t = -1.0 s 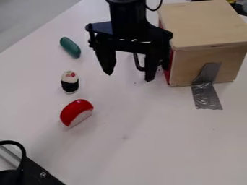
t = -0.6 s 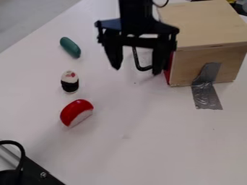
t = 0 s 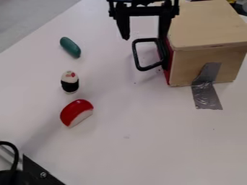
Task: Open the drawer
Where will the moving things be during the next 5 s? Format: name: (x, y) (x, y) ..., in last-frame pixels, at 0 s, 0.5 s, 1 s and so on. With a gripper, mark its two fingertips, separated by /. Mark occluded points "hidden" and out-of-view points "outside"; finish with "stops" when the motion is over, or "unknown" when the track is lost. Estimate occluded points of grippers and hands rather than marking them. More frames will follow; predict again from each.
wooden drawer with red front and black handle: (192, 47) (192, 47) (192, 47) (192, 47) (192, 47) (192, 47) (187, 47) (179, 47) (172, 48) (166, 48) (158, 47)
black robot gripper: (126, 40)/(162, 39) (117, 45)/(149, 45) (114, 58)/(144, 58) (116, 63)/(144, 64) (121, 61)/(148, 61) (124, 62)/(141, 62) (126, 63)/(133, 63) (118, 63)/(125, 63) (111, 62)/(118, 62) (105, 61)/(113, 61) (98, 60)/(105, 60)

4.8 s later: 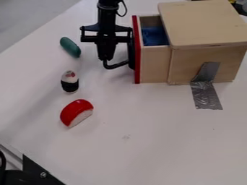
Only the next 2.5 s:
wooden drawer with red front and black handle: (162, 48) (152, 47) (140, 47) (129, 47) (122, 47) (123, 47)
black robot gripper: (102, 60)/(109, 60) (93, 59)/(100, 59) (81, 56)/(91, 55) (68, 48)/(88, 47) (59, 44)/(86, 42) outside

